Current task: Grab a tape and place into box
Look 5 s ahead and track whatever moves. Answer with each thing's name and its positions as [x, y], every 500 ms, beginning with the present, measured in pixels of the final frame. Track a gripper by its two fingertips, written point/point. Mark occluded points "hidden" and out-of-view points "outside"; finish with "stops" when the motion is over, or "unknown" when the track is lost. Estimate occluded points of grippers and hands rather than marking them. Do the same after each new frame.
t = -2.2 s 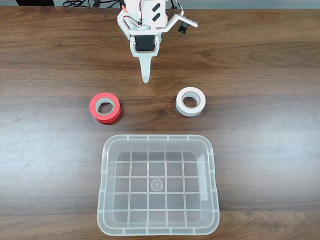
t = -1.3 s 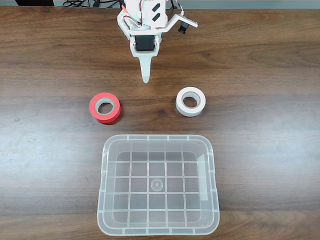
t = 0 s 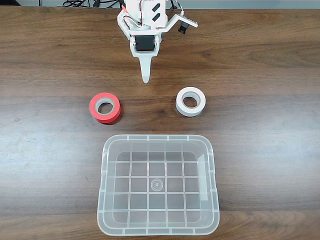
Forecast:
white tape roll: [190, 101] [190, 101] [190, 101] [190, 101] [190, 101] [190, 101] [190, 101] [192, 97] [193, 92] [189, 96] [162, 135]
gripper: [146, 84]/[146, 84] [146, 84]/[146, 84] [146, 88]/[146, 88] [161, 85]/[161, 85] [174, 84]/[174, 84] [181, 91]/[181, 91] [182, 91]/[191, 99] [180, 93]/[185, 98] [183, 94]/[186, 96] [183, 79]/[185, 81] [148, 100]/[149, 102]

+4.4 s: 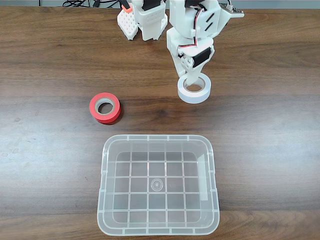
white tape roll: [194, 88] [168, 127] [142, 167] [155, 191] [151, 200] [145, 203] stops
gripper: [184, 81]/[186, 83] [156, 90]/[158, 92] [137, 152]/[139, 156] [155, 178]/[157, 182] [155, 180]/[160, 191] [155, 164]/[158, 172] [153, 93]/[154, 93] [147, 25]/[148, 25] [147, 54]/[147, 55] [148, 78]/[148, 79] [147, 80]/[147, 80]

